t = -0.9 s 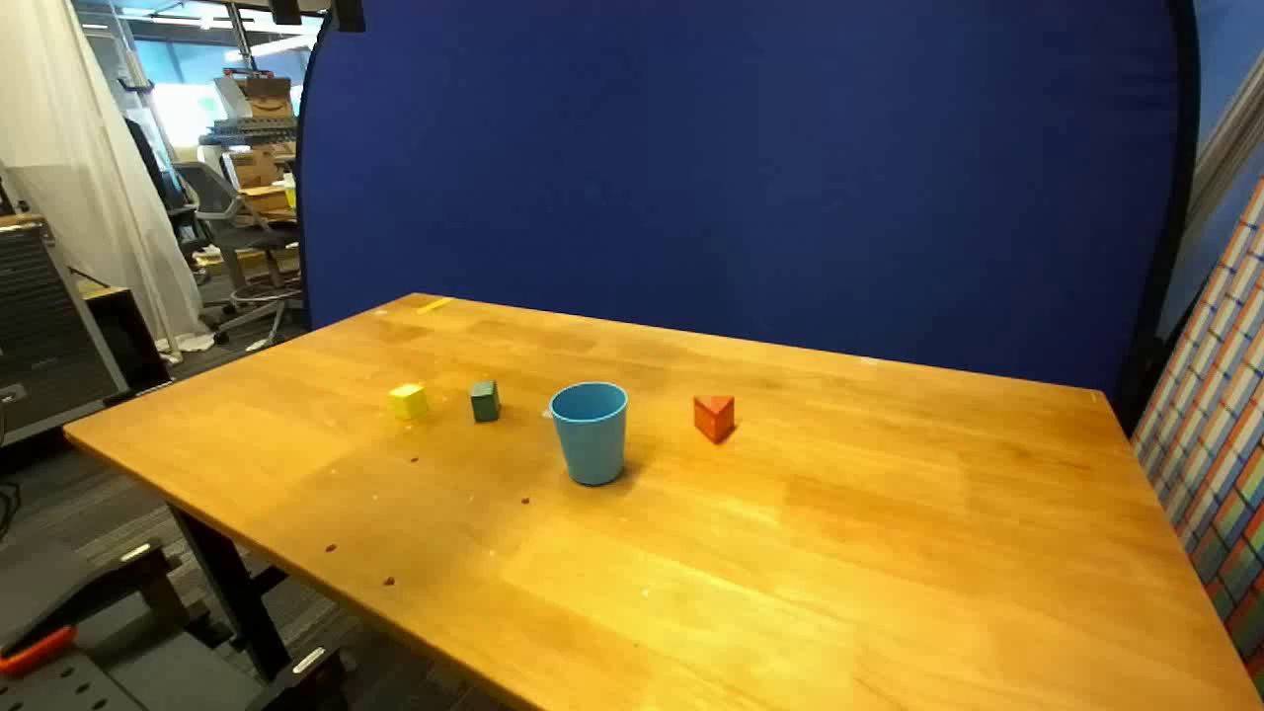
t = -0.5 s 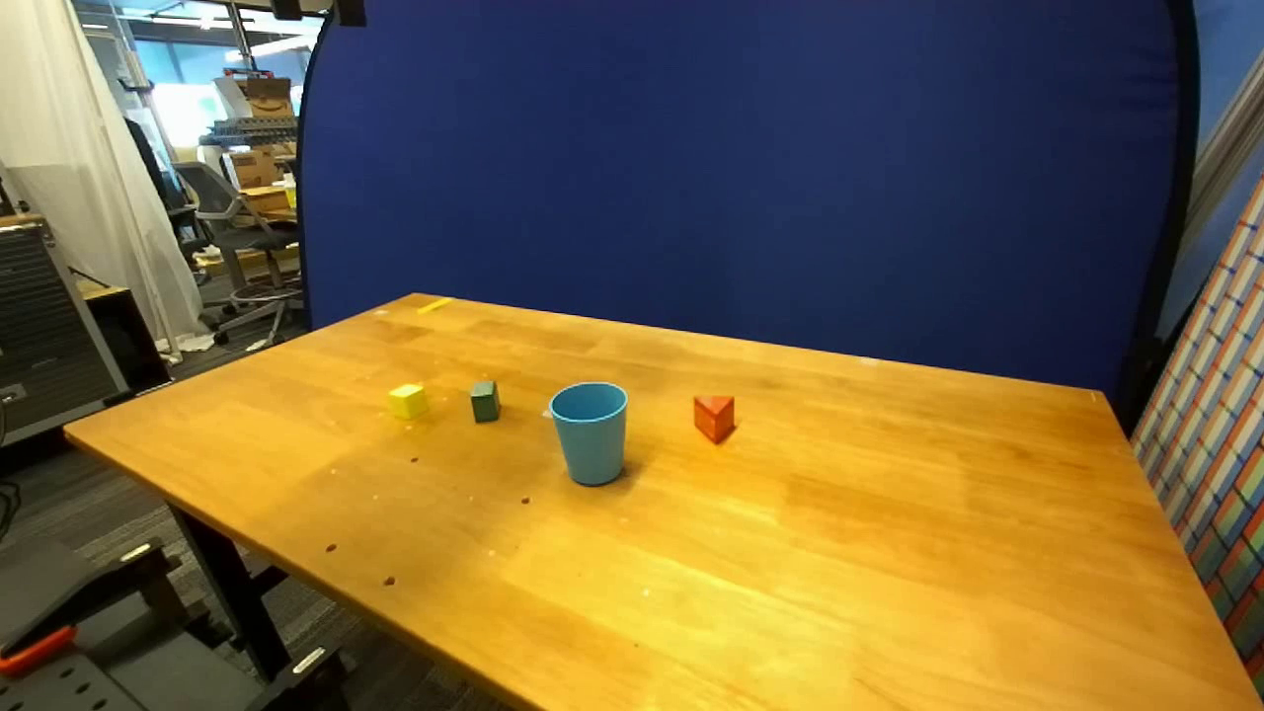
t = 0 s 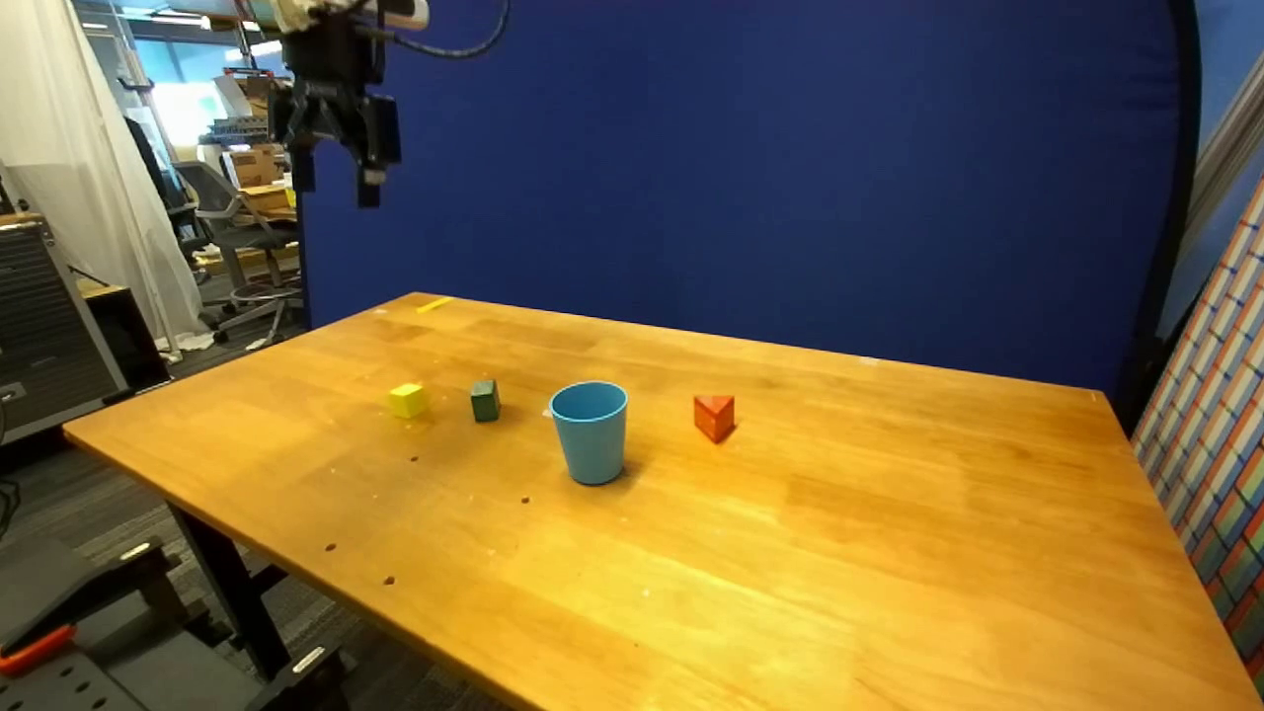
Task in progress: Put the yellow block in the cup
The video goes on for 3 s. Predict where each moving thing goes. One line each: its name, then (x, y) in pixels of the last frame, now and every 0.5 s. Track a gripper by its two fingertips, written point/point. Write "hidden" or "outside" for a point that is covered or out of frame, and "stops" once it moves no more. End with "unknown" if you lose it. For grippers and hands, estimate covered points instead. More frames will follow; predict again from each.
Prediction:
yellow block: (409, 401) (409, 401) (409, 401) (409, 401) (416, 398) (470, 364) (534, 319)
gripper: (369, 209)/(309, 195) (378, 358)/(320, 341) (418, 386)/(362, 380) (432, 415)/(391, 411) (432, 414)/(412, 412) (475, 390)/(458, 388) (550, 323)/(536, 323)

